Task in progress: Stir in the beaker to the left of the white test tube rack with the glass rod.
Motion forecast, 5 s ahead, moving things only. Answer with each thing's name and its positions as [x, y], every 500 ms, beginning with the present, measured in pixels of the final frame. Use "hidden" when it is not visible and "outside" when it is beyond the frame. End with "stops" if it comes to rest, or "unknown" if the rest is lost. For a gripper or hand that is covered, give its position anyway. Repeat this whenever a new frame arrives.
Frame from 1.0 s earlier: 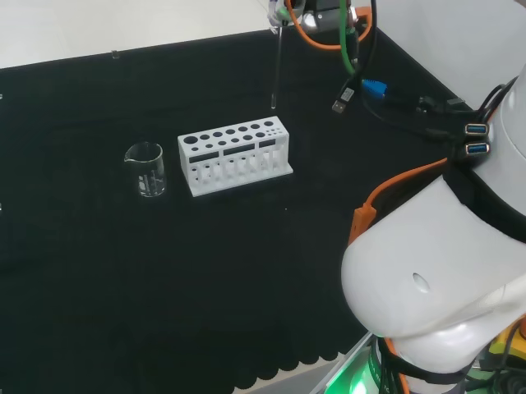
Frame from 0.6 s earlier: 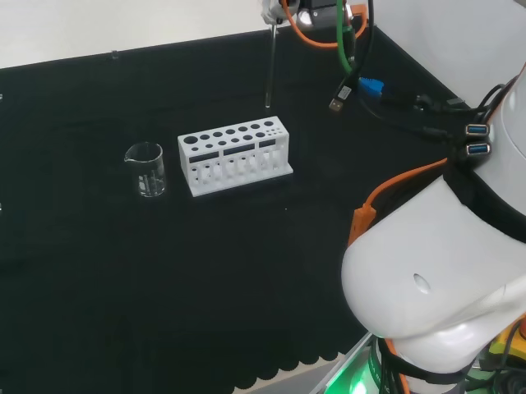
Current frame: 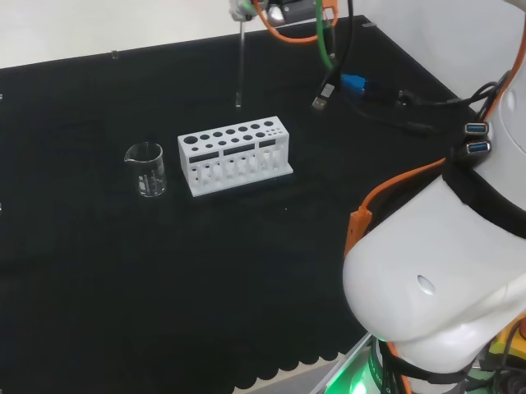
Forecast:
glass rod: [242, 47] [200, 48] [176, 45] [155, 57] [138, 72] [131, 86] [140, 90] [150, 100] [153, 124] [147, 134] [134, 127]
robot's hand: [238, 11] [194, 10] [168, 7] [149, 18] [128, 33] [115, 47] [133, 56] [144, 64] [145, 94] [139, 103] [125, 96]

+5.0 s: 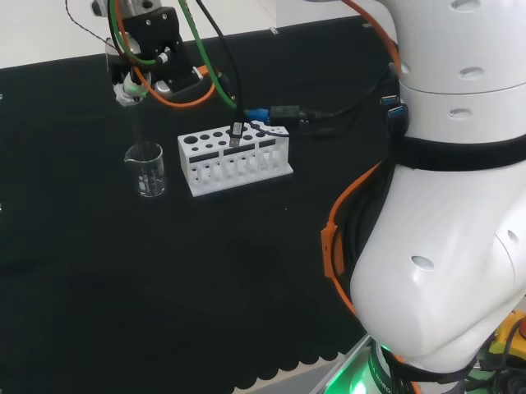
glass rod: [134, 127] [135, 128] [137, 128] [138, 127] [138, 120] [138, 112] [144, 117] [147, 125] [140, 136] [132, 125] [147, 124]
robot's hand: [125, 96] [137, 86] [142, 94] [127, 97] [116, 88] [127, 79] [140, 85] [139, 95] [128, 107] [119, 94] [136, 91]

